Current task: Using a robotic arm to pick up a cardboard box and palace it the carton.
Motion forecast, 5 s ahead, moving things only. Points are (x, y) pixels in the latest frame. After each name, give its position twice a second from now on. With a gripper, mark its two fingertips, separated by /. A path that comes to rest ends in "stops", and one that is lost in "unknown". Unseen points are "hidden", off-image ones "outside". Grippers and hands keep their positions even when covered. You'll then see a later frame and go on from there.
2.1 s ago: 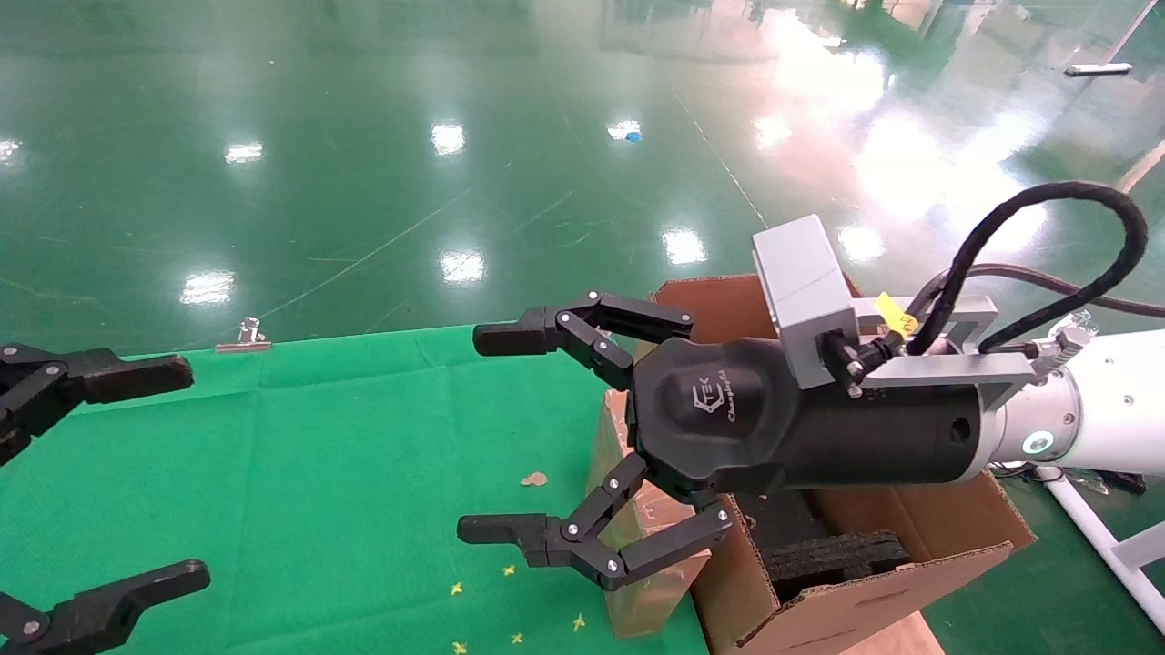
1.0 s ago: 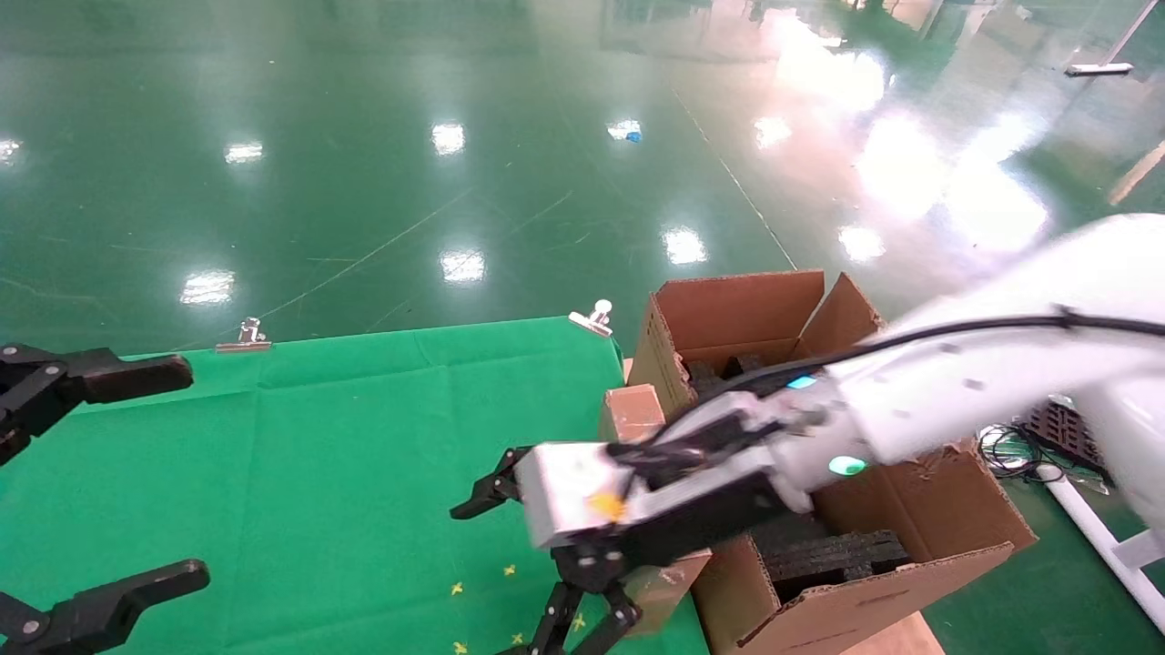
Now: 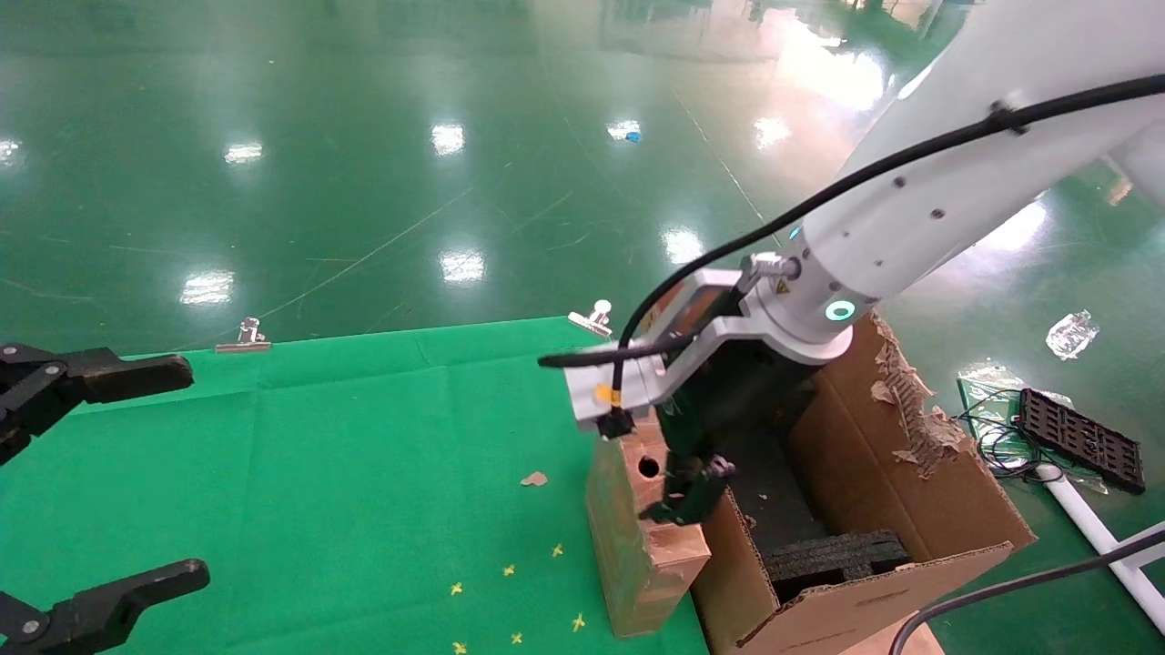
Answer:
small brown cardboard box: (644, 511) (644, 511) (644, 511) (645, 511) (648, 510) (643, 497) (651, 402) (774, 156) (895, 316) (882, 370) (870, 424)
robot's right gripper: (608, 517)/(582, 429) (645, 500)/(628, 417) (623, 499)/(658, 434) (599, 506)/(650, 460) (607, 514)/(655, 469) (619, 522)/(653, 487) (606, 411)/(621, 397) (757, 180)/(770, 173) (874, 310)/(887, 305) (888, 404)/(901, 400) (873, 435)/(885, 431)

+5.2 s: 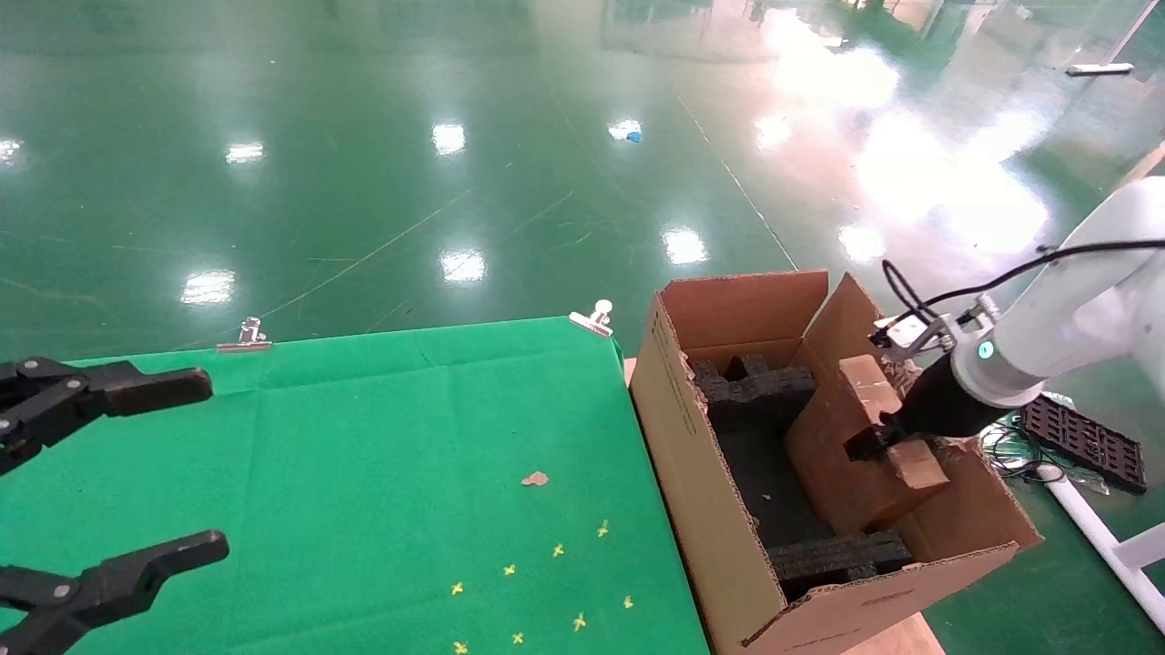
small brown cardboard box: (865, 446) (854, 437) (848, 442) (814, 477) stops
robot's right gripper: (861, 437)/(871, 433) (845, 427)/(855, 424) (845, 436)/(860, 431) (833, 421)/(867, 410) (814, 307)/(865, 289) (775, 265)/(827, 241) (625, 336)/(665, 305) (515, 383)/(548, 334) (456, 425)/(481, 336) (445, 512)/(458, 354) (446, 524)/(458, 358)

